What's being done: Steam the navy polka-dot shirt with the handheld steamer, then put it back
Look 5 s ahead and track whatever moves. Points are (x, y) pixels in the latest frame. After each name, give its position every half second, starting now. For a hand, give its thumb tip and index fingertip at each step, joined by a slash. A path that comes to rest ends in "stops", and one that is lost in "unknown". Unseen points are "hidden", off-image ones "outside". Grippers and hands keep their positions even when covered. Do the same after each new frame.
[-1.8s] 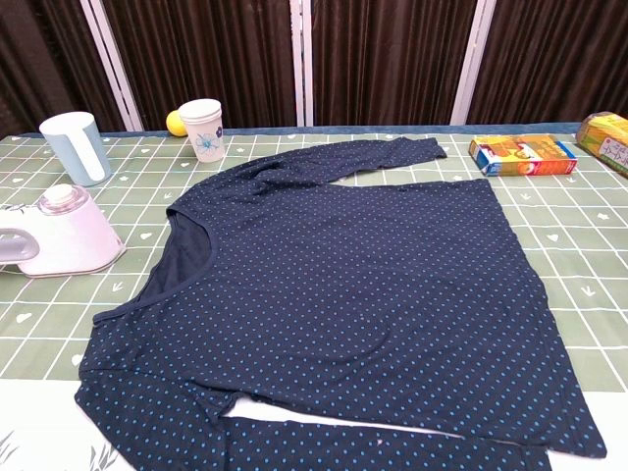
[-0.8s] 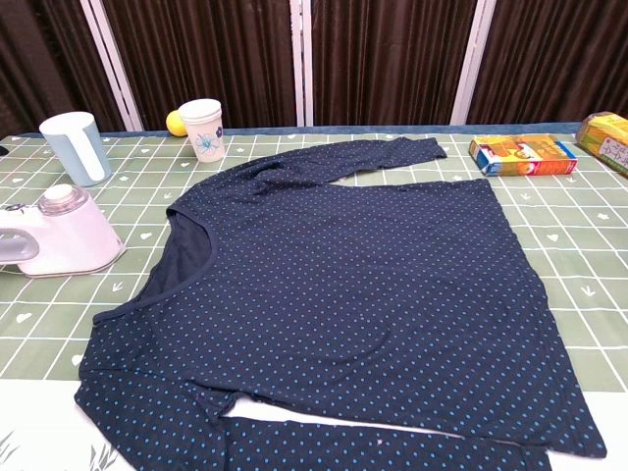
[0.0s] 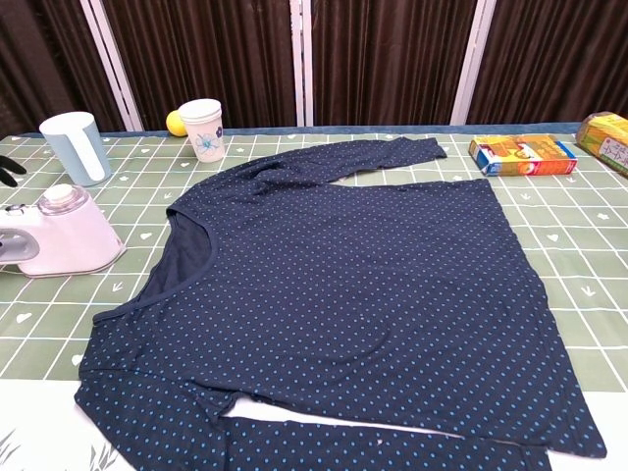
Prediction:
pale pink handheld steamer: (56, 235) (56, 231) (51, 223) (102, 203) (161, 196) (234, 233) (257, 255) (261, 285) (280, 313) (263, 303) (234, 289)
five-fingered robot hand: (1, 244)/(25, 172) (13, 233)/(27, 203) (15, 227)/(25, 196) (71, 204)/(89, 170) (137, 194)/(160, 157) (213, 225)/(237, 193) (236, 245)/(261, 215) (239, 274)/(265, 245) (254, 303)/(281, 274) (239, 293)/(267, 264) (212, 280)/(239, 251)

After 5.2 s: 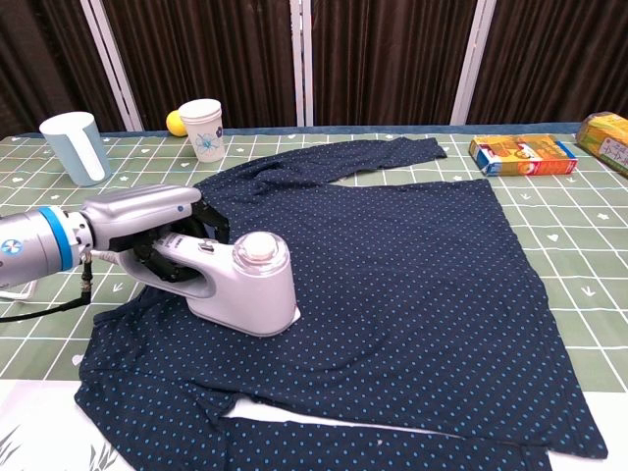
pale pink handheld steamer: (219, 282) (233, 295) (291, 320) (300, 333) (259, 308) (238, 301) (268, 320) (296, 338) (265, 317) (231, 298) (205, 282)
five-fingered robot hand: (198, 274)/(224, 244) (210, 289)/(234, 258) (265, 310)/(290, 278) (275, 322)/(299, 290) (237, 299)/(261, 269) (215, 295)/(240, 263) (242, 311)/(267, 280) (271, 326)/(296, 294) (240, 307)/(266, 277) (208, 290)/(233, 260) (184, 278)/(207, 246)

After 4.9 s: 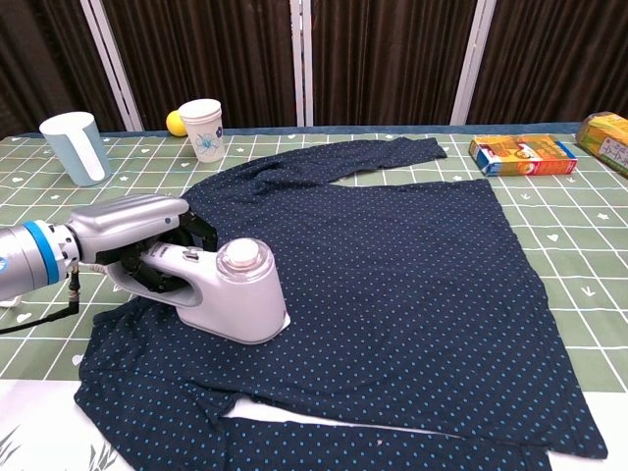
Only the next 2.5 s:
pale pink handheld steamer: (209, 288) (189, 257) (127, 210) (81, 228) (76, 231) (61, 251)
five-fingered robot hand: (187, 284)/(211, 252) (171, 253)/(192, 221) (112, 212)/(127, 179) (57, 227)/(73, 197) (46, 236)/(82, 141) outside

